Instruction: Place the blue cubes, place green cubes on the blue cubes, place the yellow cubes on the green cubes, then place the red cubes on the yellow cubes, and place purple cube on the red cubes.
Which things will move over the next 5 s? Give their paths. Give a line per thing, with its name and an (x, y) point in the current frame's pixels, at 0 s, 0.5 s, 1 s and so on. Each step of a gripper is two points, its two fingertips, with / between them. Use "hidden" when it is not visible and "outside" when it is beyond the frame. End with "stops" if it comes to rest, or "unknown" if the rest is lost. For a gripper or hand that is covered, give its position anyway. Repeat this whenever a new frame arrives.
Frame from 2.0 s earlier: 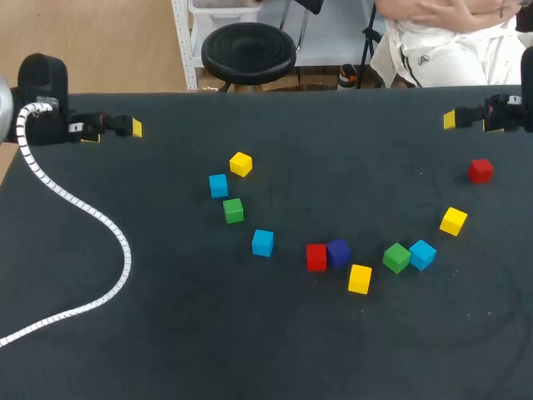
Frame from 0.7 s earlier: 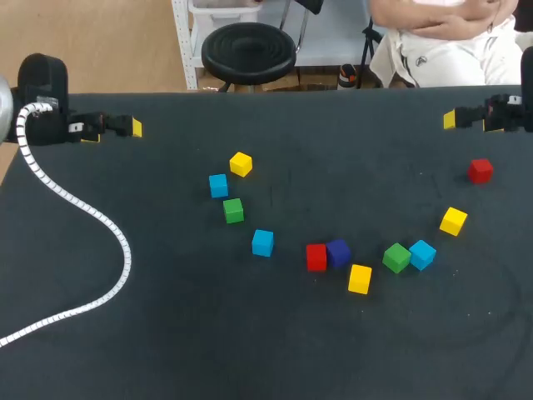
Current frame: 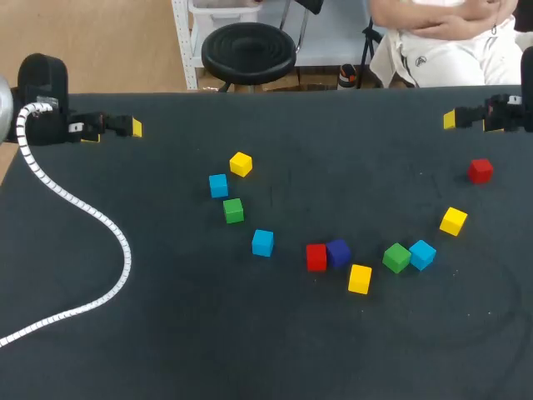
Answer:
robot's right gripper: (448, 125)/(485, 127) (448, 125)/(485, 127) (448, 125)/(485, 127) (440, 122)/(477, 118) (411, 141)/(445, 126) (412, 137)/(444, 124) (408, 187)/(424, 159) (438, 216)/(435, 184) (438, 216)/(434, 183) (429, 243)/(401, 203) (449, 275)/(412, 235)

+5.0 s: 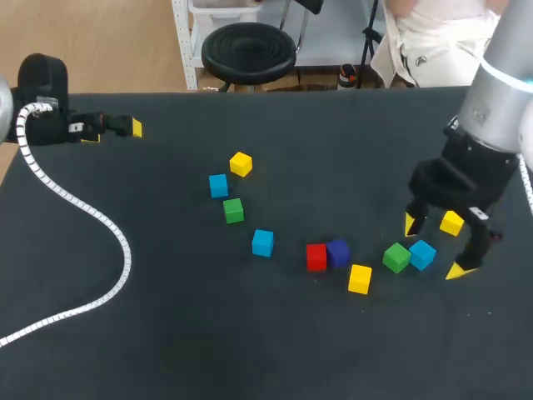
robot's right gripper: (449, 275)/(412, 235) (450, 267)/(413, 228) (452, 268)/(413, 230) (458, 279)/(419, 241) (464, 279)/(424, 241) (459, 273)/(421, 236) (446, 267)/(408, 231) (446, 262)/(410, 227) (445, 234)/(420, 192) (426, 208)/(399, 167) (421, 201)/(393, 163)

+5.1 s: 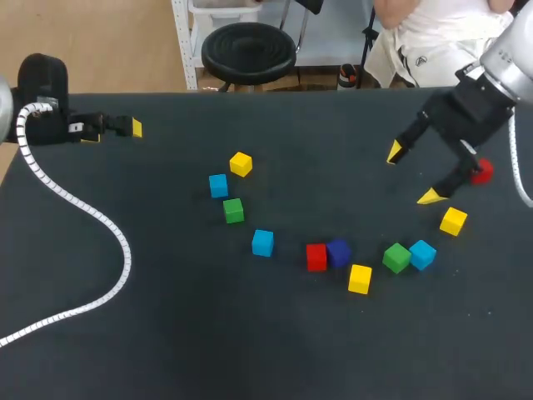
robot's left gripper: (98, 137)/(137, 132) (98, 137)/(137, 132) (98, 137)/(137, 132) (99, 136)/(138, 132) (158, 159)/(193, 181) (166, 160)/(181, 197) (215, 168)/(216, 213) (274, 212)/(255, 265) (285, 208)/(263, 258) (285, 209)/(269, 255) (259, 207)/(252, 249)
robot's right gripper: (418, 201)/(391, 162) (406, 197)/(388, 156) (413, 173)/(401, 132) stops

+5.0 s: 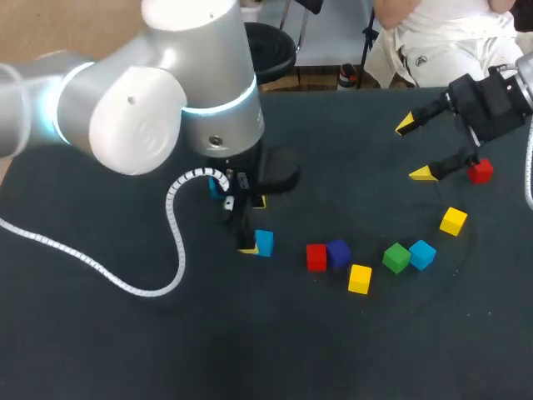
light blue cube: (262, 243) (262, 243) (262, 243) (263, 245) (270, 244) (285, 234) (298, 226) (298, 226) (297, 222) (297, 204) (303, 200)
robot's left gripper: (259, 207)/(252, 249) (261, 226)/(253, 271) (266, 223)/(258, 262) (264, 231)/(258, 257) (263, 236)/(260, 250) (302, 215)/(300, 229) (298, 216)/(295, 230) (298, 216)/(295, 230) (298, 216)/(295, 230) (299, 194)/(298, 209) (305, 192)/(304, 206)

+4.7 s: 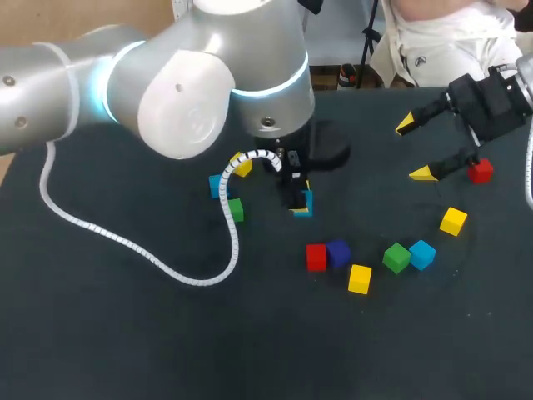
light blue cube: (302, 203) (304, 198) (303, 192) (302, 201) (299, 204) (296, 206) (293, 202) (297, 196) stops
robot's left gripper: (303, 192)/(302, 207) (305, 187)/(303, 202) (303, 182)/(302, 196) (303, 196)/(304, 209) (297, 193)/(299, 206) (294, 198)/(297, 210) (293, 193)/(295, 205) (296, 187)/(298, 198) stops

